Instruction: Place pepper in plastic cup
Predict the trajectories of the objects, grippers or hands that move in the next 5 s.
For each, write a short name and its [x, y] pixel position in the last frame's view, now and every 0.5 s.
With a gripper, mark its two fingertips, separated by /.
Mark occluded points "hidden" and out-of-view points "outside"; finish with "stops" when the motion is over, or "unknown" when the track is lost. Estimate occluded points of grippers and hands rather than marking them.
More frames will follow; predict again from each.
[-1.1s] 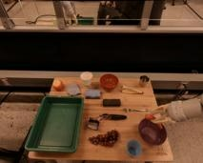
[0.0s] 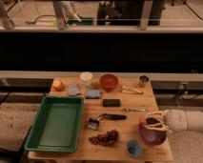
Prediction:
orange-red pepper: [143, 121] [140, 129] [137, 134] [134, 139] [129, 140] [127, 140] [128, 140] [128, 141] [129, 141] stops
robot's right gripper: [146, 120]/[146, 118] [143, 127]/[143, 125] [140, 132]/[140, 130] [136, 136]/[136, 134] [131, 136]/[130, 135] [129, 136]/[128, 135] [131, 138]/[130, 136] [131, 139]/[130, 137] [131, 138]/[131, 137] [132, 139]/[132, 137] [134, 146]/[131, 130]

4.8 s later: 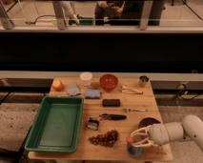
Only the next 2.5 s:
orange-red pepper: [130, 141] [130, 141] [129, 145] [129, 146] stops
robot's right gripper: [133, 142]/[131, 134] [136, 151]/[130, 125] [138, 152]/[131, 123] [138, 152]/[131, 122] [143, 147]/[136, 118] [145, 141]/[137, 114]

